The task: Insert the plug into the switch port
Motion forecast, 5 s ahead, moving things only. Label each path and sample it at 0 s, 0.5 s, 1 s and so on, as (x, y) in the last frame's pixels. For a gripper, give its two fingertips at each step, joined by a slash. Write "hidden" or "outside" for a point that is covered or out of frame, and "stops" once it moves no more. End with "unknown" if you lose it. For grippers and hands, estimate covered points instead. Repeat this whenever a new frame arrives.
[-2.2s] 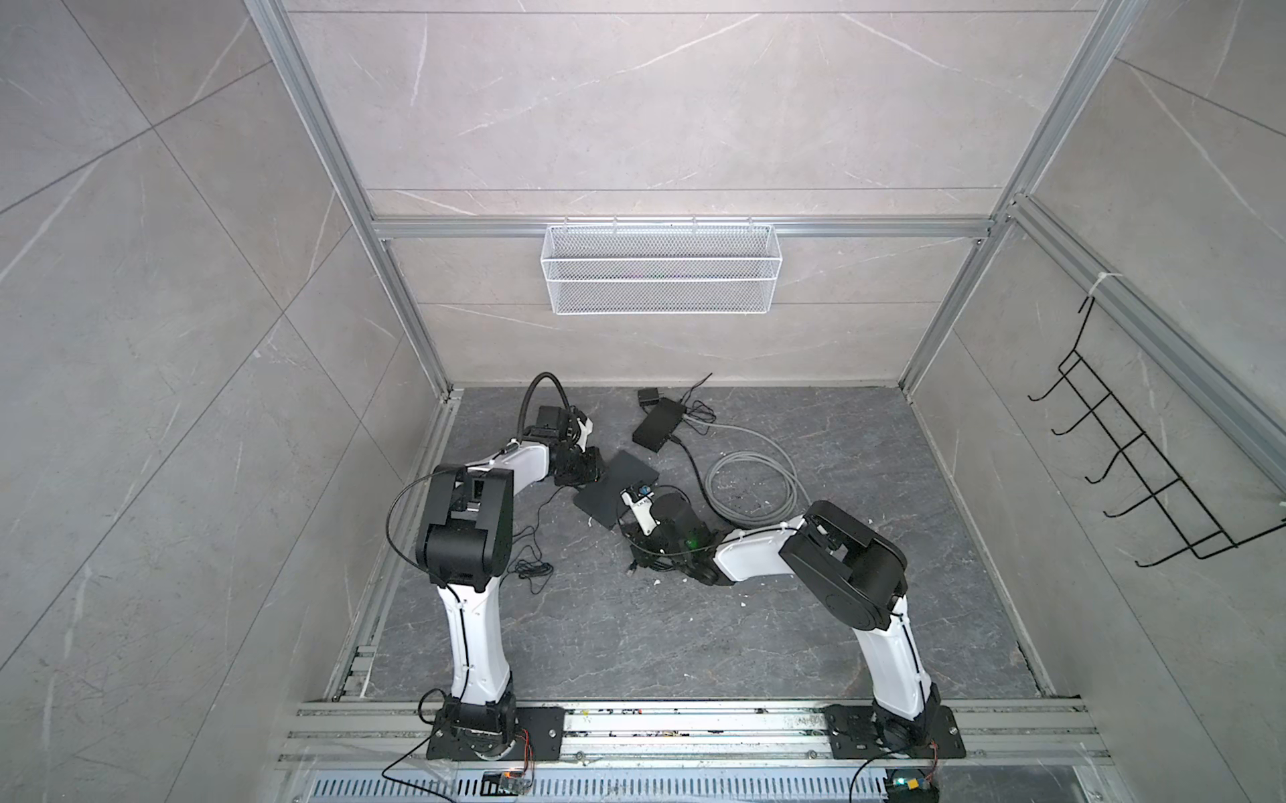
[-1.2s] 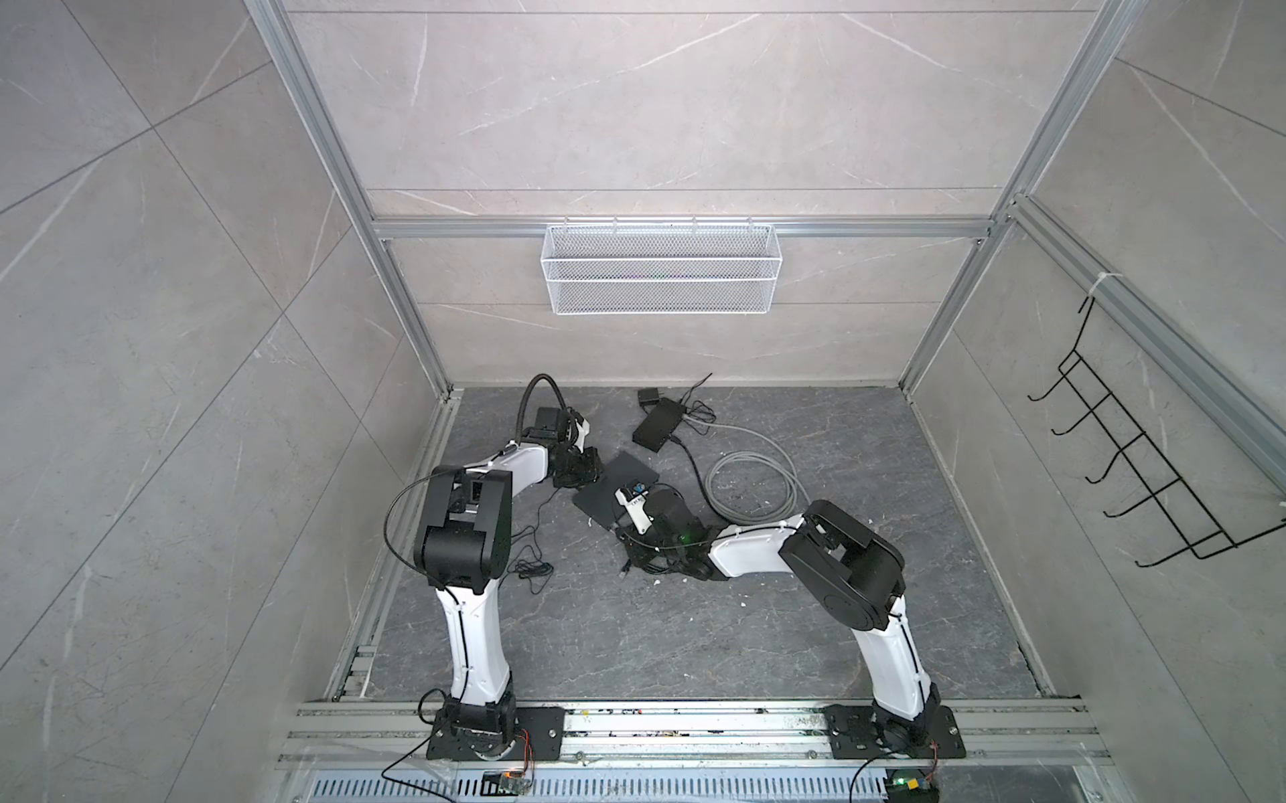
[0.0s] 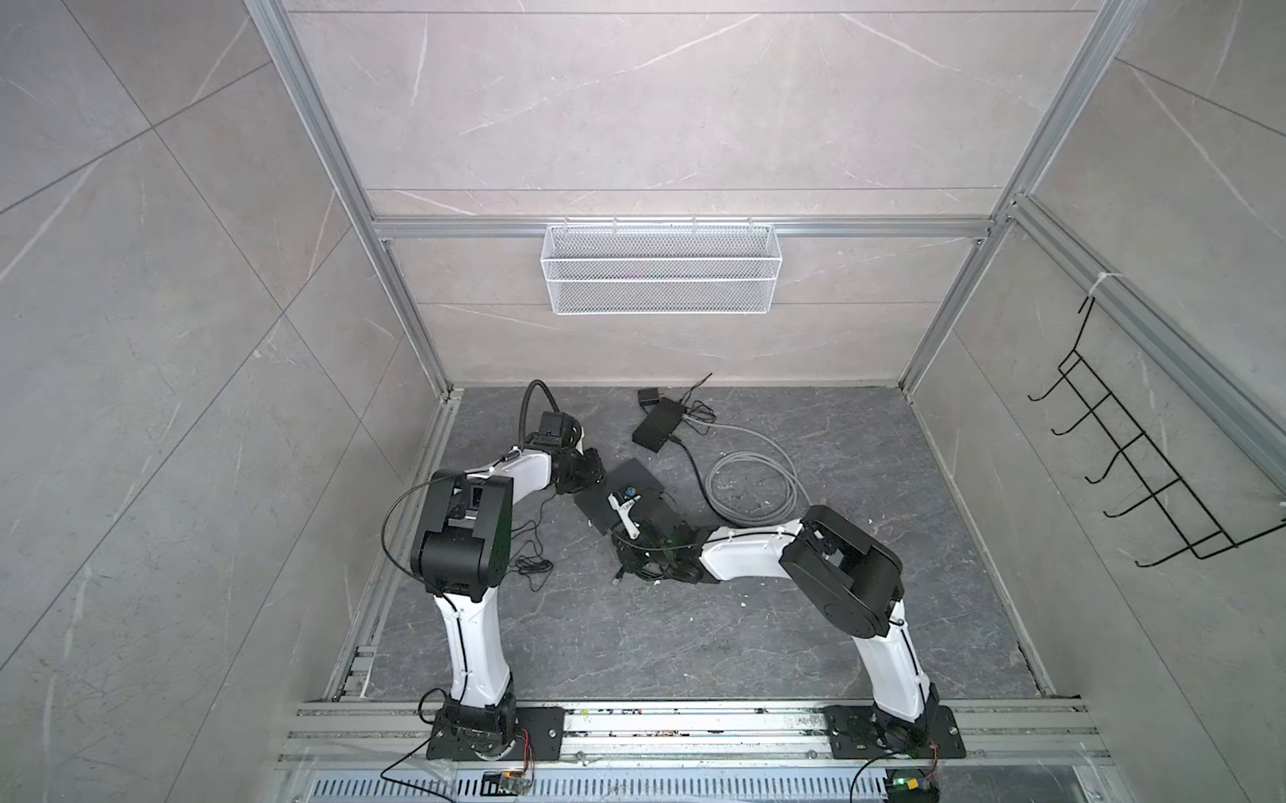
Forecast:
coiled black cable with plug: (655, 558) (680, 557) (692, 556) (689, 555) (683, 553) (679, 550) (679, 550) (677, 550) (672, 550) (667, 554) (663, 556)
robot's right gripper: (616, 541)/(621, 538) (647, 540)/(652, 538) (657, 540)/(661, 538) (645, 541)/(649, 539) (640, 533)/(644, 531) (639, 531)/(642, 529) (636, 531)/(640, 529) stops

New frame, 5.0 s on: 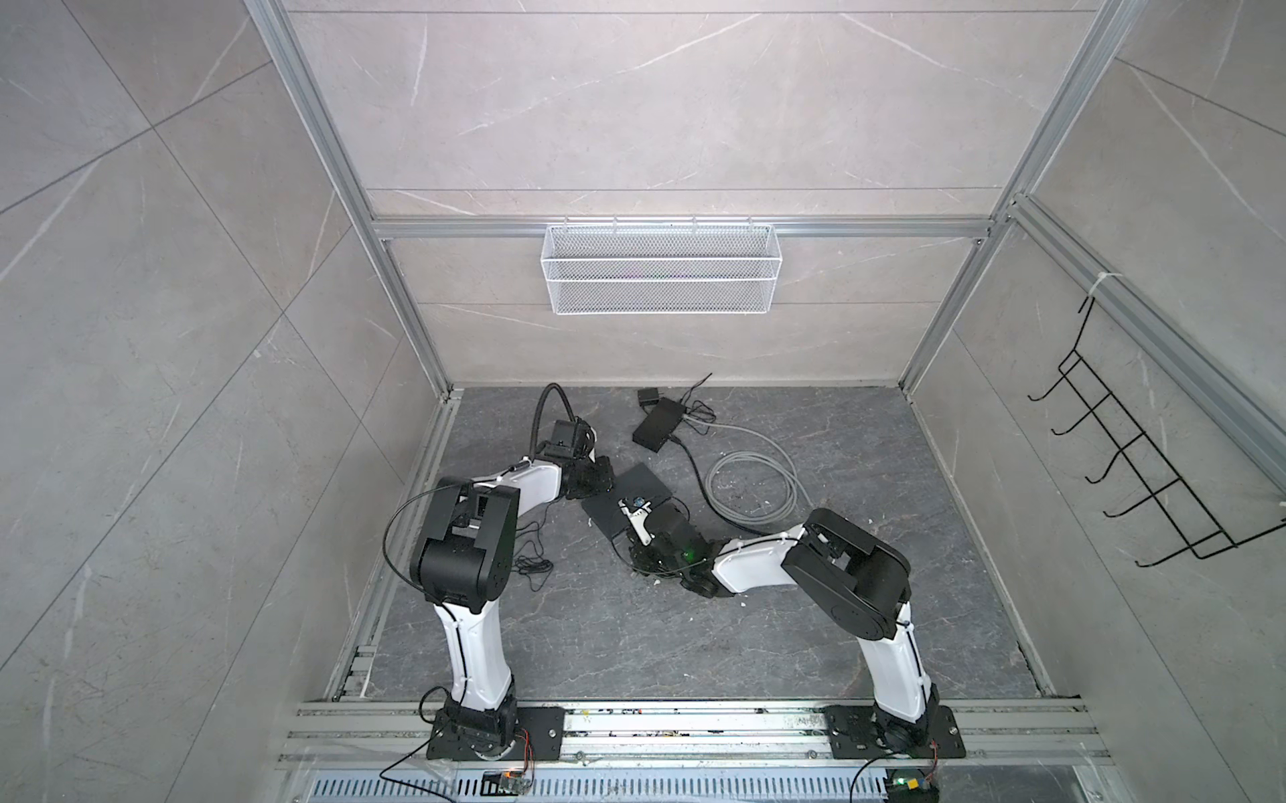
coiled black cable with plug: (663, 556) (664, 557) (670, 558) (687, 556) (690, 557) (691, 558) (692, 558) (693, 560) (687, 562) (679, 563) (672, 565)
robot's right gripper: (629, 535)/(633, 531) (629, 533)/(634, 531) (625, 535)/(631, 529) (643, 530)/(658, 518) (658, 549)/(673, 535) (660, 553)/(667, 546) (654, 551)/(658, 548) (653, 550)/(657, 547) (652, 550)/(656, 547) (635, 552)/(638, 550) (638, 550)/(641, 548)

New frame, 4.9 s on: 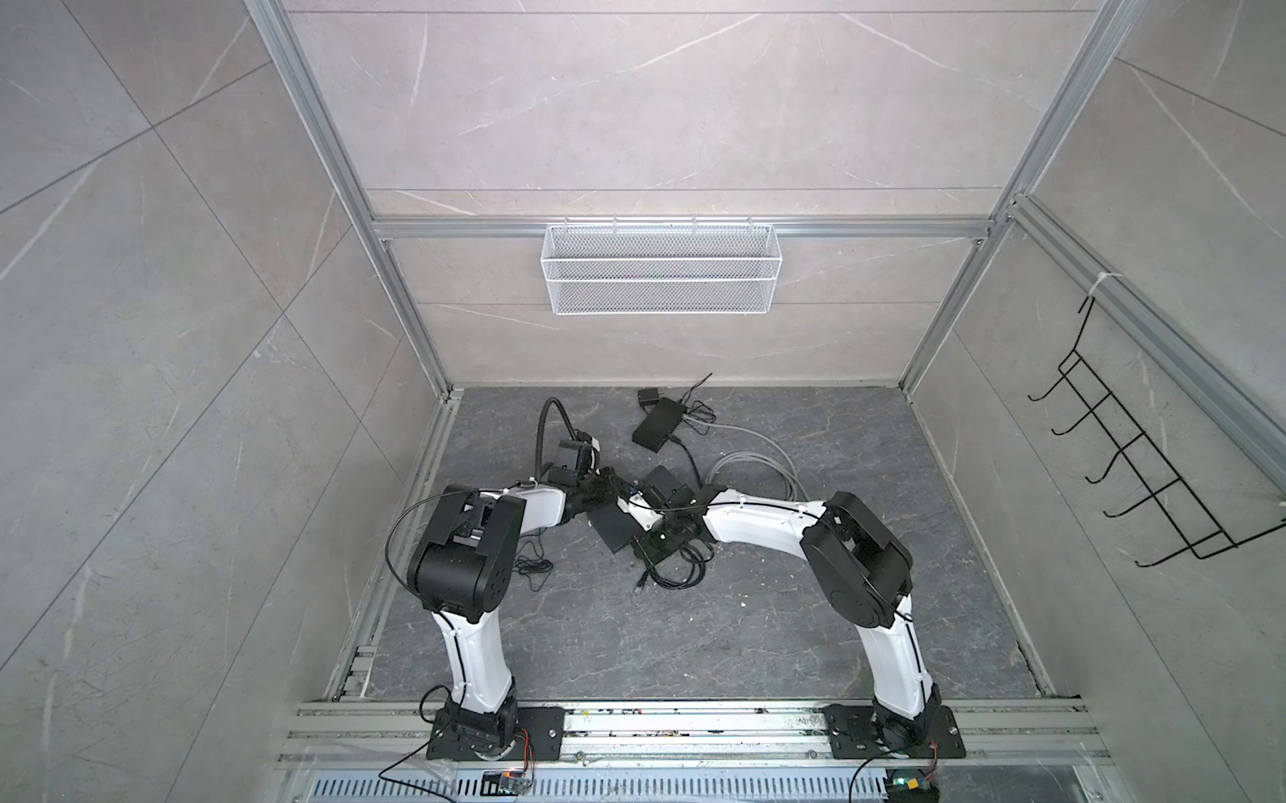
dark gray network switch: (625, 512) (627, 508) (631, 484) (632, 482) stops
coiled black cable with plug: (673, 564) (669, 566) (671, 542) (683, 554) (694, 563) stops
robot's left gripper: (618, 499)/(627, 495) (621, 495)/(629, 492) (638, 509)/(646, 505) (609, 515)/(619, 508) (604, 461)/(619, 455) (600, 486)/(614, 480) (604, 498)/(616, 491) (639, 527)/(649, 521) (645, 533)/(654, 526) (646, 521)/(653, 516) (654, 532)/(661, 527)
robot's right gripper: (638, 550)/(641, 548) (639, 545)/(643, 543) (640, 522)/(644, 520) (653, 521)/(666, 514) (657, 542)/(670, 527) (663, 566)/(672, 553) (666, 552)/(669, 548) stops

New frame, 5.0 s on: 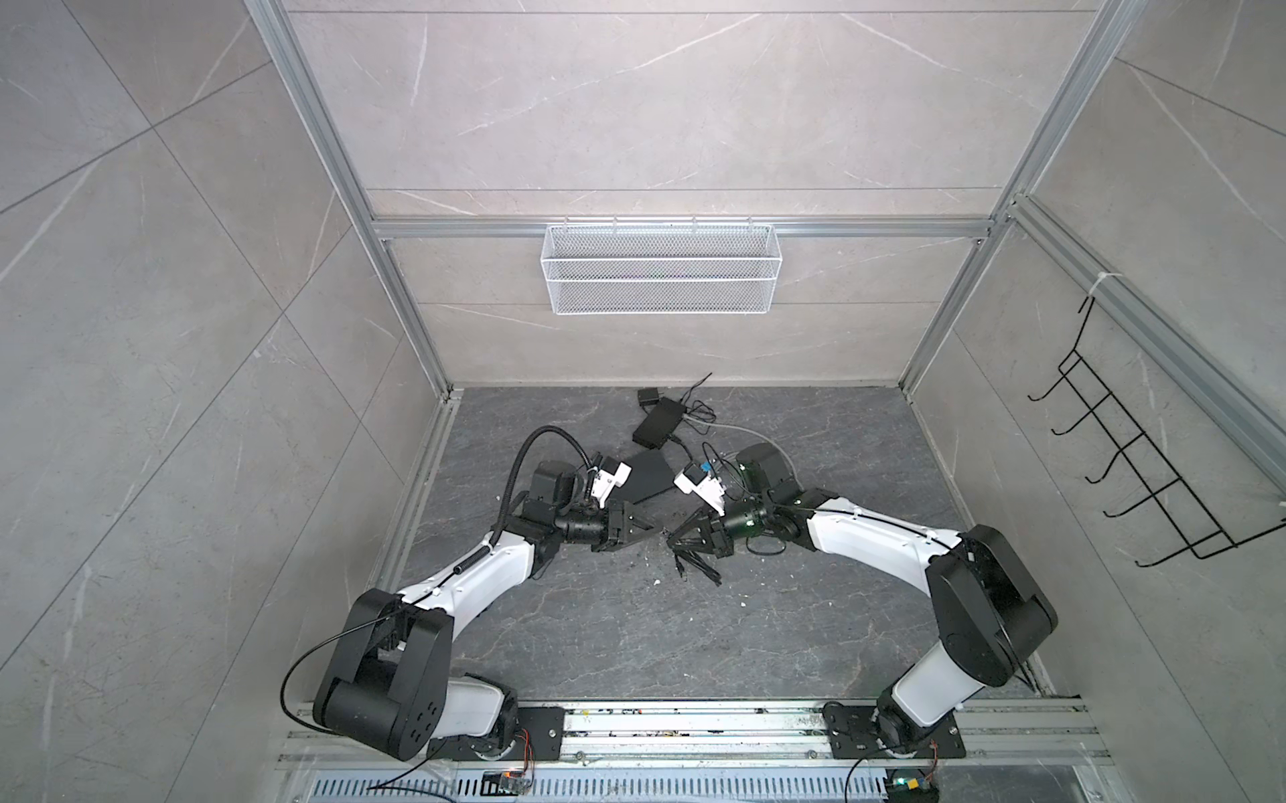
coiled black cable with plug: (693, 558) (693, 558) (687, 563) (686, 564) (687, 564) (687, 564) (686, 560) (685, 548) (681, 539) stops
robot's left gripper: (654, 532)/(661, 527) (658, 531)/(662, 529) (660, 531)/(661, 530) (658, 531)/(660, 530) (657, 531)/(659, 530) (657, 532)/(658, 531) (631, 501)/(641, 494) (596, 455)/(609, 451) (618, 449)/(630, 446) (626, 461)/(636, 459) (620, 466)/(629, 465)
robot's right gripper: (669, 544)/(669, 541) (668, 544)/(668, 541) (670, 545)/(674, 538) (670, 553)/(679, 538) (663, 541)/(668, 532) (663, 541)/(666, 535) (666, 545)/(668, 540) (655, 534)/(659, 530) (645, 517)/(649, 514) stops

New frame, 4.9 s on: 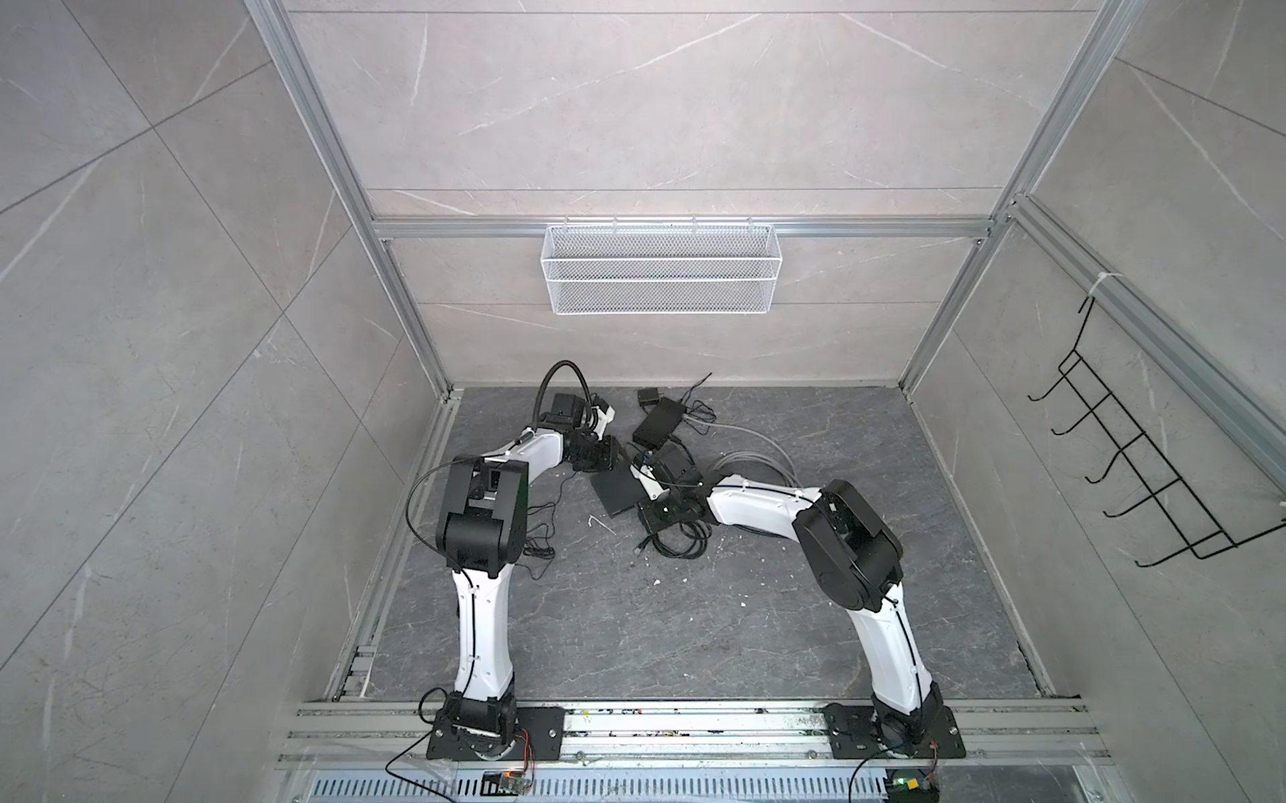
dark gray network switch: (631, 484) (629, 490) (629, 492) (631, 496) (634, 500) (635, 502) (635, 502) (631, 507) (625, 515) stops
robot's left gripper: (620, 466)/(629, 464) (618, 472)/(626, 471) (617, 475)/(623, 474) (617, 478)/(622, 478) (618, 489)/(623, 489) (620, 492)/(625, 493) (620, 494)/(624, 494) (610, 498)/(615, 497) (604, 509)/(610, 506) (608, 489)/(616, 486) (614, 488)/(623, 484)
robot's right gripper: (642, 517)/(646, 515) (642, 522)/(646, 520) (644, 521)/(649, 518) (647, 521)/(651, 518) (652, 525)/(656, 521) (650, 527)/(654, 523) (649, 529)/(653, 526) (638, 536)/(650, 526) (638, 545)/(654, 530) (638, 528)/(654, 511) (645, 545)/(657, 531)

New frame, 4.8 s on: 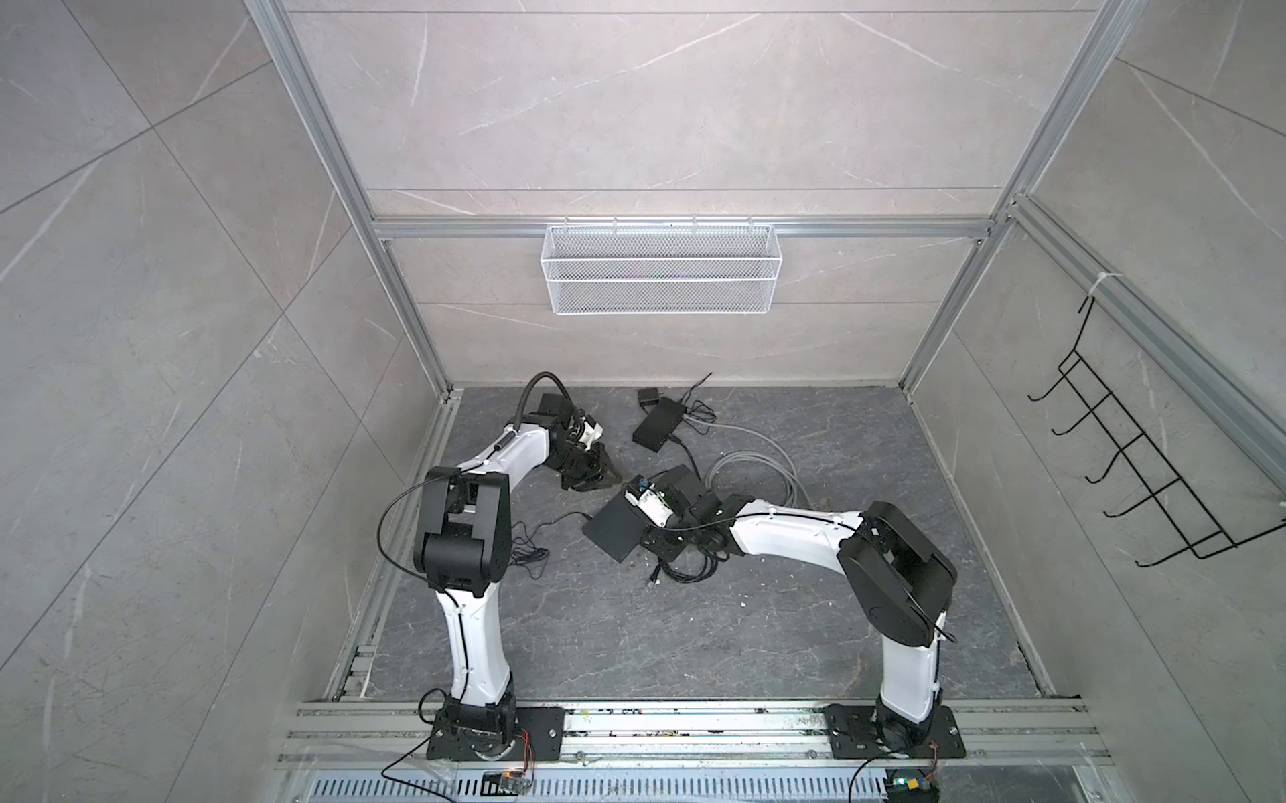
robot's right gripper: (643, 541)/(657, 526) (649, 556)/(659, 544) (654, 554)/(657, 550) (652, 553)/(656, 550) (631, 549)/(635, 547) (632, 555)/(636, 553) (649, 551)/(653, 549) (657, 541)/(669, 534) (656, 535)/(669, 526) (655, 539)/(666, 531) (657, 537)/(661, 533)

